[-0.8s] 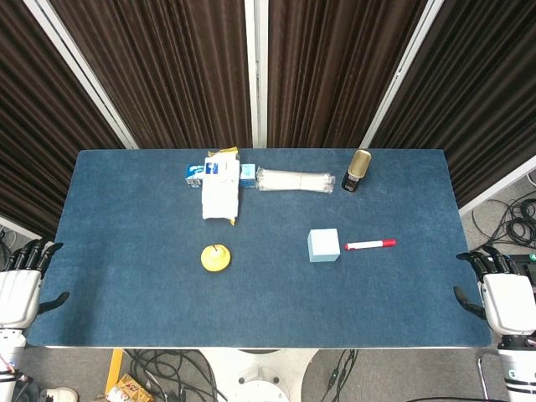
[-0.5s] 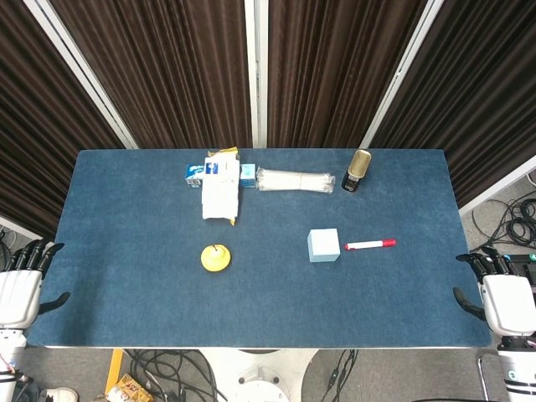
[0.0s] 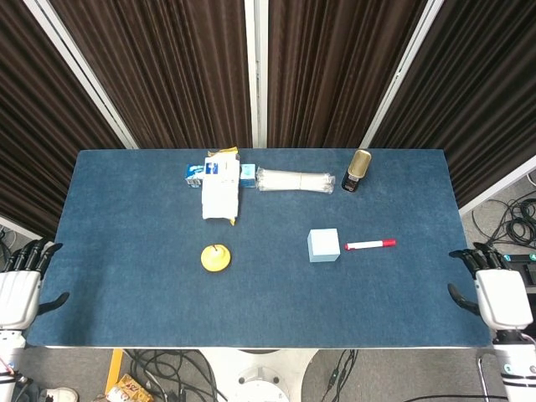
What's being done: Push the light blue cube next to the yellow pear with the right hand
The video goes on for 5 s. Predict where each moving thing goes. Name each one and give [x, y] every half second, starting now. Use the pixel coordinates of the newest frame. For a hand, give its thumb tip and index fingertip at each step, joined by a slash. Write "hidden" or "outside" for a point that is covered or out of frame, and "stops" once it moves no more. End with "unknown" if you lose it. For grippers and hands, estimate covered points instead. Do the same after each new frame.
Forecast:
light blue cube: [323, 245] [323, 245] [323, 245] [323, 245] [323, 245] [323, 245] [312, 246] [273, 255] [276, 255] [251, 264] [231, 271]
white marker with red cap: [370, 245] [370, 245] [370, 245] [370, 245] [369, 243] [384, 239] [350, 239] [311, 241] [322, 242] [292, 251] [281, 256]
left hand: [68, 294]/[62, 245] [64, 299]/[56, 250] [63, 301]/[55, 251] [61, 302]/[53, 253] [60, 303]/[52, 254] [64, 300]/[56, 250] [60, 303]/[52, 254] [59, 307]/[49, 257] [59, 307]/[50, 256] [56, 310]/[46, 260] [55, 312]/[43, 262]
right hand: [449, 285]/[449, 254] [404, 263]/[397, 234] [384, 255]/[378, 232] [373, 250]/[369, 234] [371, 249]/[368, 236] [386, 245]/[384, 232] [353, 245]/[349, 231] [314, 247]/[307, 234] [327, 247]/[322, 234] [296, 255]/[289, 243] [285, 260]/[277, 247]

